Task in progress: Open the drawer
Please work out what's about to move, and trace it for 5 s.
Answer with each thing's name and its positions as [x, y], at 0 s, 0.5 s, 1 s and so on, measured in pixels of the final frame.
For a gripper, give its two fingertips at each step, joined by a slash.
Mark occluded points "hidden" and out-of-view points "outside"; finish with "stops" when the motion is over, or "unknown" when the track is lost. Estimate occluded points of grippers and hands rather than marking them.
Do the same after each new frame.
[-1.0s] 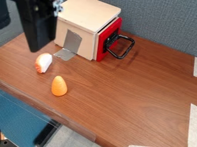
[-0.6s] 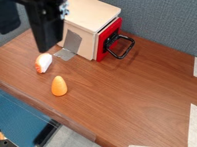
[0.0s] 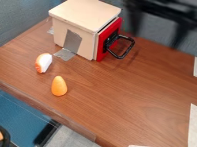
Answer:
red-fronted wooden drawer: [95, 34] [95, 34] [95, 34] [95, 34] [95, 34] [95, 34] [95, 34] [98, 35] [110, 41] [118, 44] [120, 45]
black robot gripper: [134, 36]/[174, 48] [189, 50]/[196, 62] [173, 42]/[188, 53] [152, 35]/[175, 46] [131, 37]/[150, 48] [119, 43]/[135, 54] [120, 49]/[130, 56] [126, 55]/[130, 58] [140, 59]/[145, 62] [150, 58]/[155, 61] [156, 55]/[169, 61]

